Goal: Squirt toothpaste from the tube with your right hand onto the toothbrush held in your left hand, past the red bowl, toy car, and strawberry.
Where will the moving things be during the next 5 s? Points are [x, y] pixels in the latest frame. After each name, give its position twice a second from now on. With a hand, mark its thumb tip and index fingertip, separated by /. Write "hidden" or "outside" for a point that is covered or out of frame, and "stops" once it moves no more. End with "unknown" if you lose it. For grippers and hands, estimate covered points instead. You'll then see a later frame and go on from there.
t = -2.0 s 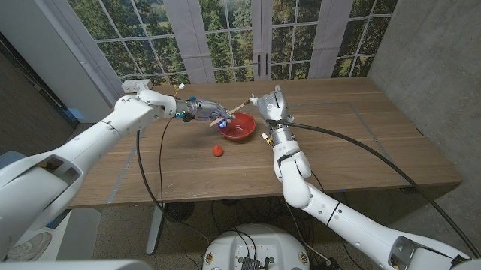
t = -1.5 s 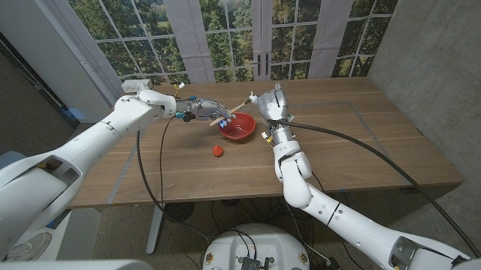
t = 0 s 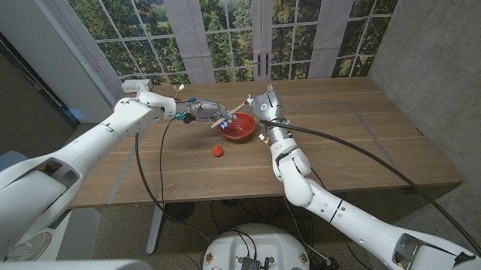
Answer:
toothpaste tube: [269, 113] [270, 113] [272, 112] [275, 110] [277, 108] [277, 106] [278, 106] [280, 105] hidden hidden hidden
left robot hand: [236, 118]/[230, 112] [236, 117]/[230, 111] [236, 116]/[230, 111] [235, 115]/[229, 110] [235, 115]/[229, 110] [235, 115]/[229, 110] [235, 114]/[229, 109] [234, 113]/[228, 108] [233, 113]/[227, 108] [230, 114]/[225, 109] [227, 114]/[222, 109]
right robot hand: [249, 96]/[260, 101] [249, 95]/[261, 101] [252, 93]/[263, 100] [256, 90]/[266, 97] [258, 86]/[268, 95] [257, 83]/[269, 92] [259, 82]/[271, 91] [261, 81]/[272, 90] [264, 79]/[274, 89] [269, 82]/[278, 92] [274, 85]/[283, 95]

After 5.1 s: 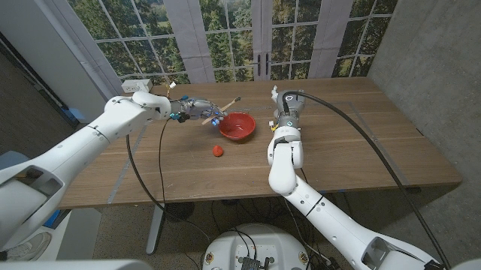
wooden toothbrush: [222, 110] [222, 107] [225, 103] [230, 101] [236, 99] [239, 100] [239, 102] [240, 104] [241, 106] [242, 108] [243, 110]
left robot hand: [226, 114]/[221, 110] [226, 111]/[221, 106] [229, 107]/[224, 103] [234, 105]/[229, 101] [238, 104]/[233, 99] [240, 105]/[236, 100] [241, 107]/[237, 102] [242, 109]/[238, 104] [242, 111]/[238, 106] stops
right robot hand: [275, 86]/[284, 95] [282, 92]/[291, 99] [289, 95]/[298, 103] [295, 100]/[302, 107] [298, 109]/[306, 111] [297, 117]/[307, 113] [297, 117]/[308, 111] [296, 117]/[308, 109] [296, 116]/[309, 107] [294, 113]/[308, 105] [293, 111]/[308, 103]

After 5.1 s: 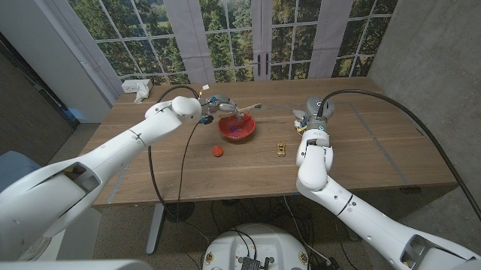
wooden toothbrush: [243, 110] [242, 112] [241, 114] [242, 117] [243, 119] stops
left robot hand: [242, 115]/[238, 110] [240, 118]/[237, 112] [238, 120]/[236, 113] [239, 120]/[237, 111] [240, 119]/[239, 110] [241, 118]/[239, 107] [241, 109]/[237, 96] [241, 101]/[235, 85] [239, 93]/[232, 78] [233, 86]/[227, 75] [228, 83]/[224, 72]
right robot hand: [293, 110]/[308, 103] [293, 110]/[308, 103] [293, 110]/[307, 103] [292, 110]/[306, 102] [291, 109]/[305, 102] [291, 108]/[304, 101] [289, 105]/[300, 98] [288, 101]/[296, 94] [284, 98]/[291, 93] [280, 95]/[283, 91] [280, 92]/[280, 89]

